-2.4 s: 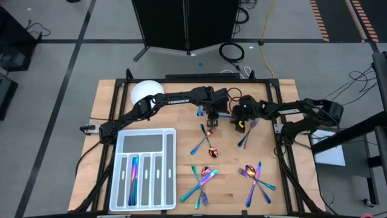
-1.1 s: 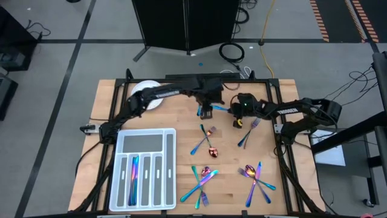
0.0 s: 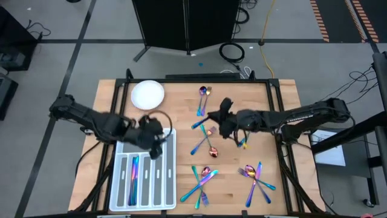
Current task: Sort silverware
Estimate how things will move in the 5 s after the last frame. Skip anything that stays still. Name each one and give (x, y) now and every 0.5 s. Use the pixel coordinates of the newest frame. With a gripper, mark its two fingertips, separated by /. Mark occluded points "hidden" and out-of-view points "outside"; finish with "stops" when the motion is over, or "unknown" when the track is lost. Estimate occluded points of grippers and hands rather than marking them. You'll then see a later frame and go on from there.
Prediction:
iridescent table knife: (210, 118) (212, 145) (211, 149) (209, 152) (207, 153) (205, 154) (203, 155) hidden hidden hidden hidden
robot's left gripper: (165, 134)/(168, 141) (183, 145)/(185, 149) (197, 148)/(200, 151) (202, 153)/(204, 157) (201, 152)/(203, 158) (202, 150)/(204, 156) (201, 143)/(202, 150) (199, 140)/(201, 147) stops
robot's right gripper: (207, 116)/(207, 115) (208, 145)/(207, 145) (203, 153)/(203, 152) (207, 153)/(206, 152) (207, 152)/(207, 151) (205, 150)/(205, 149) (204, 148)/(204, 147) stops

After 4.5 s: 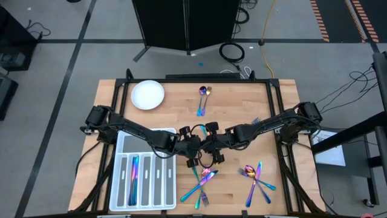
iridescent table knife: hidden hidden hidden hidden (200, 147) (181, 140) (160, 142) (153, 161) (152, 174) (161, 179) (179, 150)
robot's left gripper: (200, 142)/(201, 145) (200, 142)/(201, 146) (201, 143)/(201, 146) (201, 144)/(201, 146) (200, 143)/(201, 145) (182, 139)/(183, 141) (155, 147)/(157, 148) (150, 169)/(152, 169) (143, 184)/(145, 185) (154, 183)/(155, 186) (173, 151)/(174, 153)
robot's right gripper: (204, 146)/(204, 145) (205, 147)/(205, 146) (206, 148)/(206, 147) (206, 148)/(205, 146) (207, 143)/(206, 137) (222, 132)/(223, 126) (228, 128)/(229, 122) (227, 129)/(228, 123) (222, 134)/(222, 127) (202, 157)/(200, 152) (204, 150)/(202, 144)

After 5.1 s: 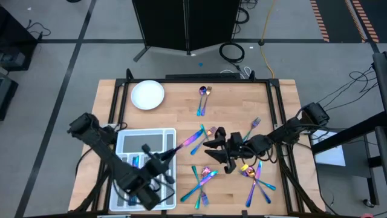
iridescent table knife: (181, 146) (188, 139) (192, 138) (194, 141) (196, 144) (196, 147) (194, 149) (194, 149) (183, 138) (157, 141) (144, 156)
robot's left gripper: (175, 148)/(177, 150) (183, 139)/(184, 141) (183, 138)/(184, 140) (183, 137)/(186, 141) (173, 142)/(176, 149) (188, 148)/(189, 154) (193, 153)/(193, 160) (193, 155)/(193, 155) (185, 145)/(185, 146) (158, 148)/(158, 148) (144, 165)/(144, 165)
robot's right gripper: (204, 149)/(203, 143) (205, 136)/(206, 130) (203, 127)/(204, 123) (201, 128)/(201, 128) (200, 133)/(200, 133) (200, 141)/(200, 141) (195, 142)/(195, 142) (195, 140)/(195, 140) (197, 142)/(197, 136) (203, 148)/(203, 140) (203, 149)/(203, 141)

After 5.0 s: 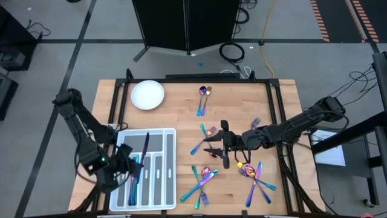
iridescent table knife: (143, 157) (140, 171) (136, 170) (132, 174) (136, 173) (135, 175) (135, 177) stops
robot's left gripper: (143, 166)/(143, 166) (138, 181)/(138, 181) (133, 178)/(134, 178) (126, 181)/(126, 181) (134, 181)/(134, 182) (129, 184)/(130, 184) (135, 185)/(136, 185) (130, 184)/(130, 184) (131, 185)/(132, 185) (133, 184)/(134, 184) (133, 184)/(137, 184)

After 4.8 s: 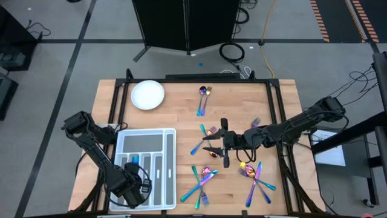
robot's left gripper: (134, 184)/(136, 184) (135, 182)/(138, 183) (156, 168)/(158, 171) (194, 166)/(194, 170) (188, 157)/(188, 161) (176, 157)/(175, 161) (193, 169)/(193, 173) (200, 185)/(200, 189) (197, 190)/(197, 194) (199, 182)/(201, 191) (197, 183)/(199, 190)
robot's right gripper: (202, 147)/(202, 139) (202, 147)/(202, 139) (204, 149)/(204, 142) (213, 164)/(213, 157) (224, 182)/(225, 176) (233, 183)/(235, 178) (228, 173)/(230, 167) (226, 167)/(228, 161) (225, 166)/(227, 159) (224, 163)/(225, 157) (224, 163)/(225, 157)

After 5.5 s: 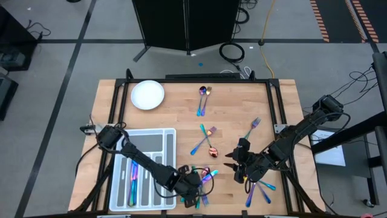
iridescent table knife: (200, 185) (198, 182) (198, 180) (200, 180) (192, 173) (184, 167) (161, 158) (148, 161) (143, 169) (143, 175) (145, 171)
robot's left gripper: (195, 183)/(197, 191) (194, 177)/(195, 185) (195, 179)/(196, 181) (200, 181)/(200, 182) (202, 174)/(203, 176) (183, 168)/(184, 170) (160, 160)/(161, 161) (145, 165)/(146, 165) (142, 172)/(143, 172) (144, 175)/(145, 176) (145, 171)/(146, 172)
robot's right gripper: (224, 163)/(225, 156) (223, 163)/(225, 156) (223, 163)/(225, 156) (223, 163)/(225, 156) (223, 163)/(225, 156) (223, 163)/(225, 156) (218, 158)/(219, 151) (214, 156)/(215, 149) (214, 156)/(215, 149) (213, 153)/(214, 146) (212, 148)/(213, 141)

